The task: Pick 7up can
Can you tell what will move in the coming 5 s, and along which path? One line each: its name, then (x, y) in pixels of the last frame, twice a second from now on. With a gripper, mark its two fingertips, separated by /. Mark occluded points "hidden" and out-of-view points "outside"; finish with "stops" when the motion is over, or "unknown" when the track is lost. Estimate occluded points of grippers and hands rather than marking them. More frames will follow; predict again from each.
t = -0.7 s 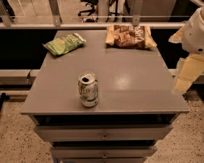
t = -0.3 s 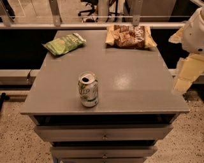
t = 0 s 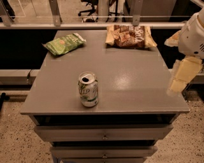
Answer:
7up can: (88, 89) (88, 89) (88, 89) (88, 89) (88, 89) (88, 89) (88, 89) (88, 89) (88, 89) (91, 86) (98, 75)
robot gripper: (171, 94)/(165, 43) (153, 100)/(149, 55) (136, 104)/(133, 62) (134, 104)/(131, 62) (122, 102)/(121, 60) (106, 102)/(107, 60) (93, 106)/(96, 63) (83, 110)/(87, 67) (79, 111)/(85, 71) (79, 108)/(85, 71) (84, 94)/(89, 64)

